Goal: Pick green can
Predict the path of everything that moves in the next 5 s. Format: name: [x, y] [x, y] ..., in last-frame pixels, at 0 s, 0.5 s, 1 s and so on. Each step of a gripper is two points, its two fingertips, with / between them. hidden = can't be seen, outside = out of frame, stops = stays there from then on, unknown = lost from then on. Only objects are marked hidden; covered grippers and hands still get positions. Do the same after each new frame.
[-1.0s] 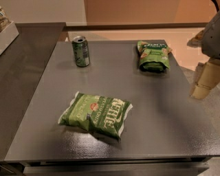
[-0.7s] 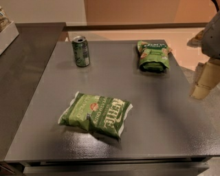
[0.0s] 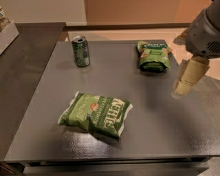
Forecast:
green soda can: [81, 52] [81, 52] [81, 52] [81, 52] [81, 52] [81, 52] [81, 52] [81, 52] [81, 52] [83, 49] [85, 44]
robot gripper: [176, 96]/[175, 42] [149, 89]/[153, 40] [126, 81]/[136, 39] [112, 75]/[124, 38] [98, 69]/[112, 37] [86, 65]/[101, 36] [80, 63]/[94, 37] [74, 61]/[87, 37] [71, 59]/[79, 42] [75, 51]/[79, 43] [77, 46]/[81, 38]

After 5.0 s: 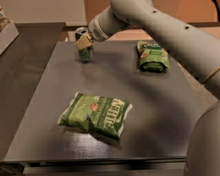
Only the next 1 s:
green soda can: [85, 44] [85, 30] [85, 16]
robot gripper: [77, 46]/[81, 38] [77, 32]/[82, 24] [77, 18]/[82, 10]

